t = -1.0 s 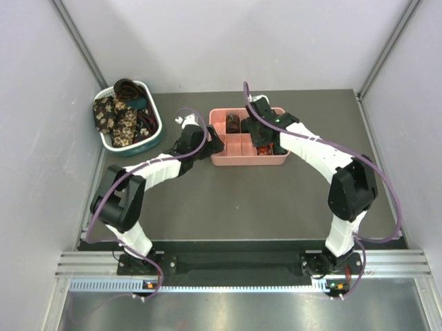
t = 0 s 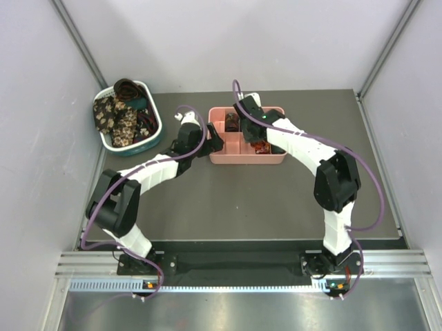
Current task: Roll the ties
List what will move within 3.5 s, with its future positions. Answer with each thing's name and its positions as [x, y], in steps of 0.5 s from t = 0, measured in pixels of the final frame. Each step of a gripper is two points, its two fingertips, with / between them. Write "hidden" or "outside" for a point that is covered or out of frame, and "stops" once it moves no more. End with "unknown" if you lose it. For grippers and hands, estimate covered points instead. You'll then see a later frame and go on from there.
orange and navy striped rolled tie: [257, 142] [253, 139] [248, 144] stops
robot's left gripper: [203, 148]/[222, 142] [204, 152]/[223, 146] [204, 152]/[222, 146] [203, 154]/[221, 148] [203, 151]/[221, 145] [201, 148]/[219, 144] [194, 146]/[214, 141] [179, 171]/[199, 169]
robot's right gripper: [251, 138]/[258, 136] [246, 135]/[254, 132] [241, 145]/[248, 143] [243, 150]/[250, 150] [245, 150]/[254, 149] [243, 144]/[258, 143] [245, 136]/[270, 132] [271, 163]/[296, 159]

